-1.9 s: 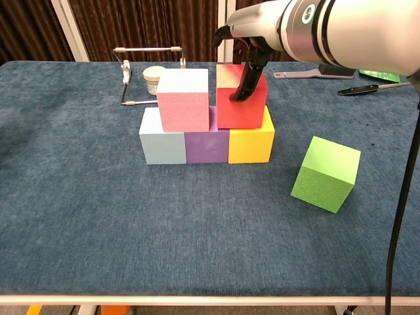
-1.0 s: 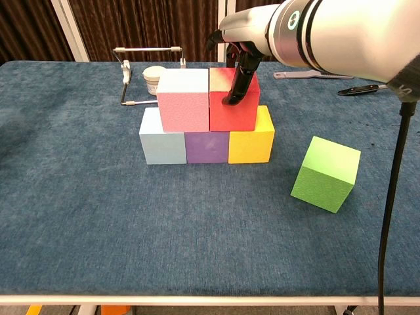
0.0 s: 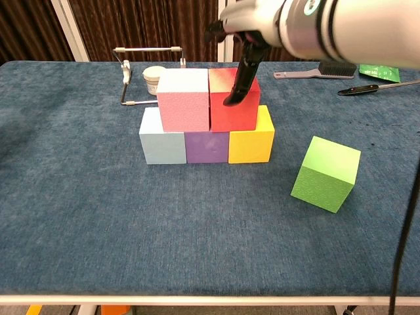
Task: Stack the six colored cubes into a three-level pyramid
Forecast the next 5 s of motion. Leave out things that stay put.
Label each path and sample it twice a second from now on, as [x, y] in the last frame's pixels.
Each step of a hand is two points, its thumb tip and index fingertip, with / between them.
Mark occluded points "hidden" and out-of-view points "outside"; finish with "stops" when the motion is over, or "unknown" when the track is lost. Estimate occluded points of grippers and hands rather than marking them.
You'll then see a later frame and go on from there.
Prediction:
green cube: [326, 174] [326, 174] [326, 174] [326, 174] [326, 174] [327, 172] [340, 125] [323, 50] [272, 13] [240, 20] [220, 32]
right robot hand: [225, 103]/[236, 67] [296, 74]/[283, 18] [365, 114]/[322, 60] [385, 157]/[329, 107] [358, 182]/[300, 134] [351, 180]/[315, 143] [360, 132]/[331, 96] [340, 47]/[317, 27] [283, 5]/[266, 0] [241, 11]/[234, 0] [217, 25]/[216, 2]

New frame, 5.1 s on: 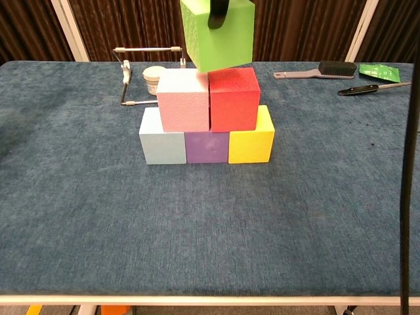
green cube: [217, 33] [212, 42] [207, 48] [205, 53] stops
right robot hand: [214, 26]/[213, 2] [207, 38]/[207, 11] [201, 45]/[203, 16] [199, 51]/[202, 21] [199, 52]/[201, 23] [202, 50]/[202, 17] [194, 40]/[195, 3] [204, 33]/[195, 0] [236, 37]/[201, 2] [230, 50]/[195, 13] [215, 48]/[198, 22]

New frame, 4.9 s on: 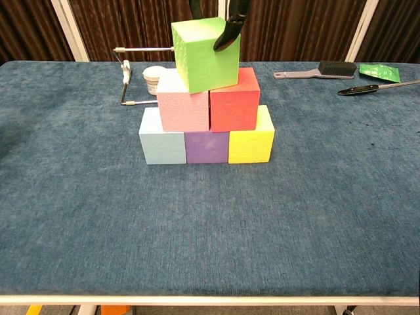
green cube: [206, 54] [201, 46] [202, 34] [213, 36] [214, 42] [209, 45] [207, 49] [206, 53] [203, 55] [203, 54] [202, 51]
right robot hand: [216, 49]/[198, 23] [209, 39]/[194, 16] [207, 28]/[198, 5] [215, 29]/[210, 6] [215, 37]/[213, 13] [210, 41]/[209, 16] [208, 46]/[208, 20] [206, 50]/[208, 25] [204, 52]/[205, 26] [204, 52]/[205, 26] [203, 47]/[205, 22]

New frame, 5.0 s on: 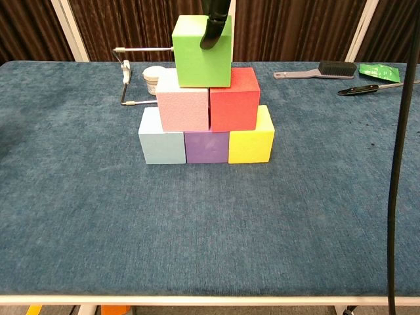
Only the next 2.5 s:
right robot hand: [203, 47]/[205, 22] [200, 49]/[202, 23] [199, 53]/[201, 26] [200, 55]/[199, 21] [217, 41]/[210, 4] outside

